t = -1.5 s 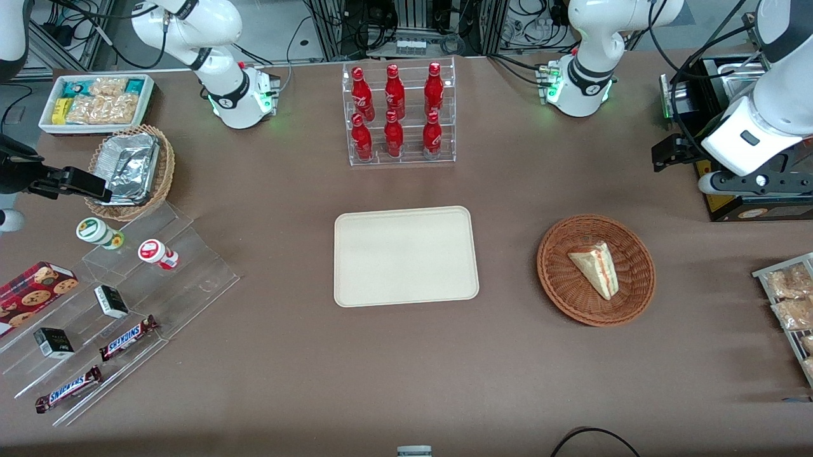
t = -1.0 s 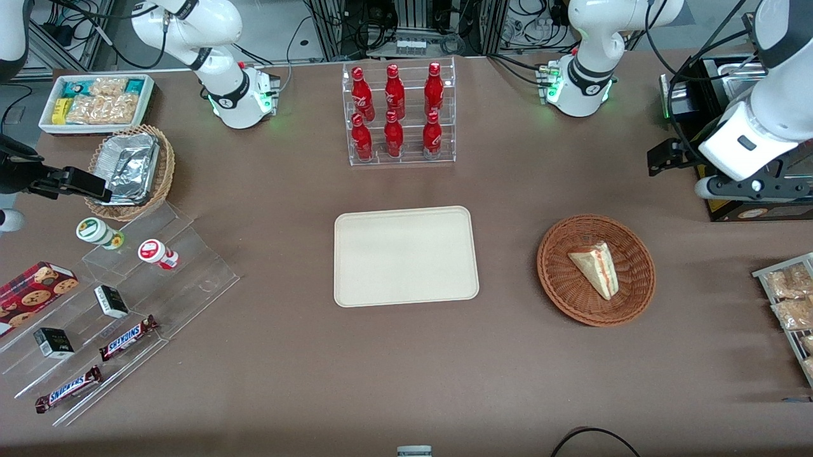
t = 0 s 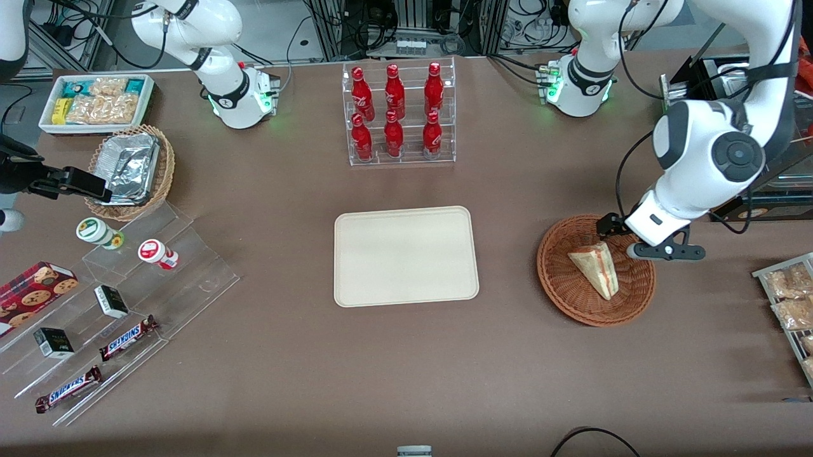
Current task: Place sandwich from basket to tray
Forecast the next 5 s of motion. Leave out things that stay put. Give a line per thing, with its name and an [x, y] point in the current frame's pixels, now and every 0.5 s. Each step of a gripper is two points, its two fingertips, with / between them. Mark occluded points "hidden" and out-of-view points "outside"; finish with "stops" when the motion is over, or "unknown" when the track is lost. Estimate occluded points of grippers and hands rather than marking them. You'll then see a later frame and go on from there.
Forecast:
triangular sandwich: [596, 269] [596, 269] [596, 269] [594, 269] [555, 267] [516, 265] [474, 262] [419, 258] [403, 259] stops
gripper: [603, 237]/[642, 239] [597, 254]/[629, 240] [589, 265]/[615, 245] [585, 265]/[607, 249] [590, 259]/[597, 254] [539, 247]/[545, 246] [469, 244]/[475, 243] [412, 239]/[418, 239] [399, 243]/[404, 242] [395, 246]/[405, 243] [381, 245]/[417, 238]

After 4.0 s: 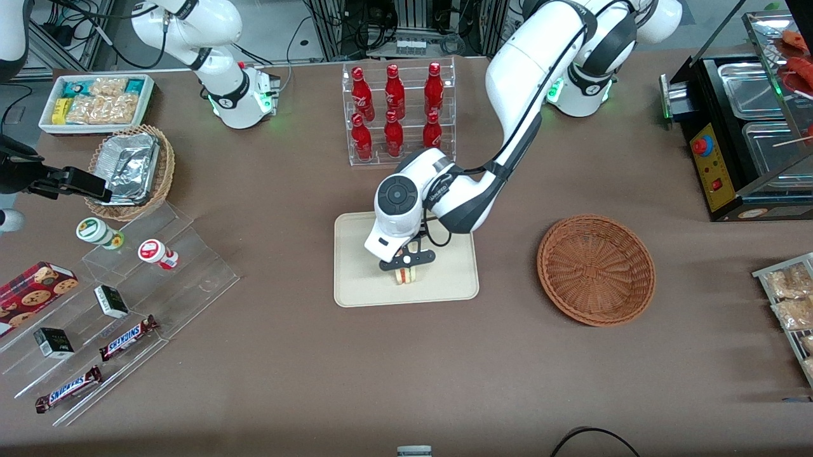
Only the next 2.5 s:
gripper: [399, 243]/[404, 242] [394, 246]/[406, 243] [383, 244]/[420, 237] [456, 256]/[497, 250] [550, 249]/[593, 249] [621, 207]/[668, 212]

